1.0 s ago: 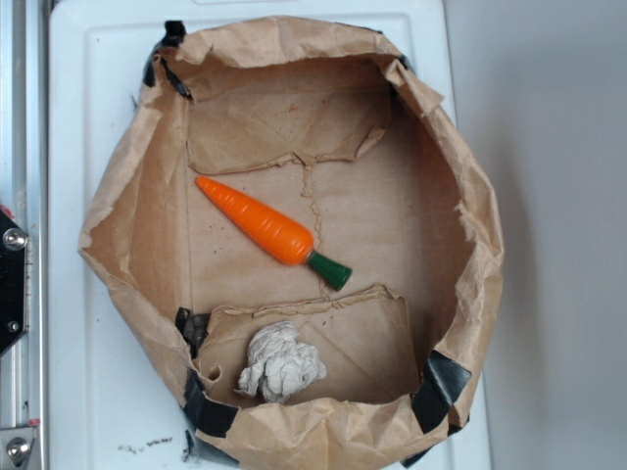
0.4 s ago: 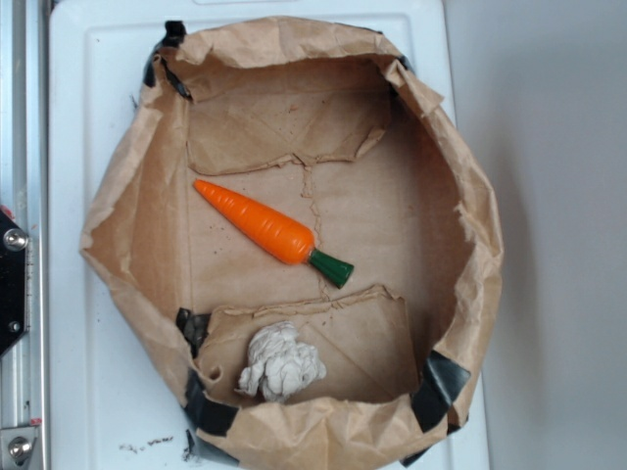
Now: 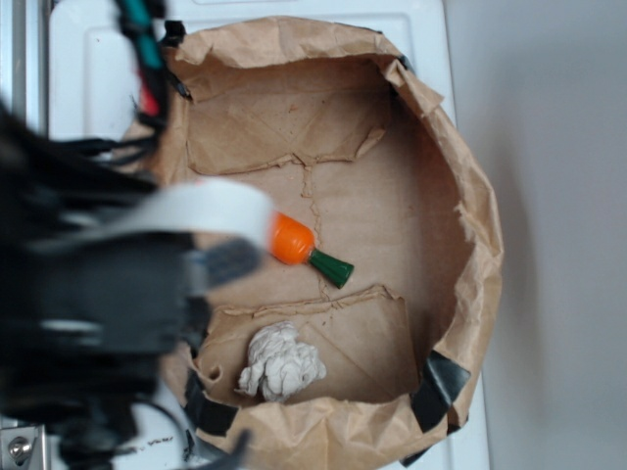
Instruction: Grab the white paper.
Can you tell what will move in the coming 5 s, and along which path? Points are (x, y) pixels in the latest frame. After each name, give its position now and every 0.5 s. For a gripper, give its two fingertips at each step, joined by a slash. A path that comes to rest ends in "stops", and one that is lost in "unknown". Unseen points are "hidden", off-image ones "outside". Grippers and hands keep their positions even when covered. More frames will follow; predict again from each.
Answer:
black robot gripper: (59, 299)/(78, 411) (227, 271)/(255, 374) (233, 257)/(308, 325) (217, 283)/(290, 336) (209, 320)/(271, 368) (215, 326)/(275, 379) (221, 304)/(288, 365) (221, 304)/(288, 365) (218, 305)/(276, 358) (229, 343)/(286, 385) (240, 366)/(292, 401)

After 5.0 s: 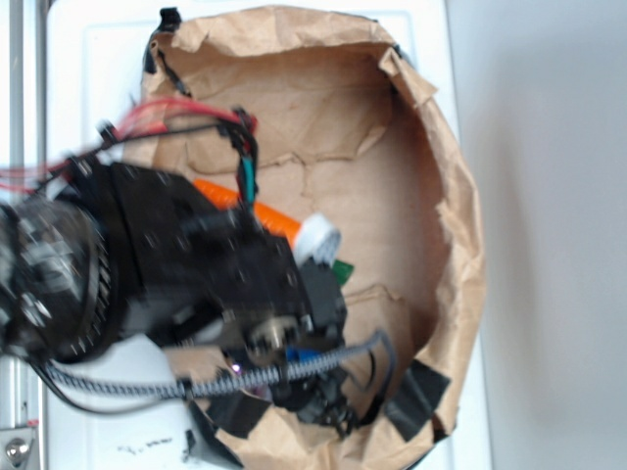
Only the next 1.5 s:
crumpled white paper: hidden hidden (298, 370) (311, 306)
black robot gripper: (240, 366)/(292, 401) (260, 359)/(301, 398) (271, 346)/(311, 393) (286, 286)/(326, 335)

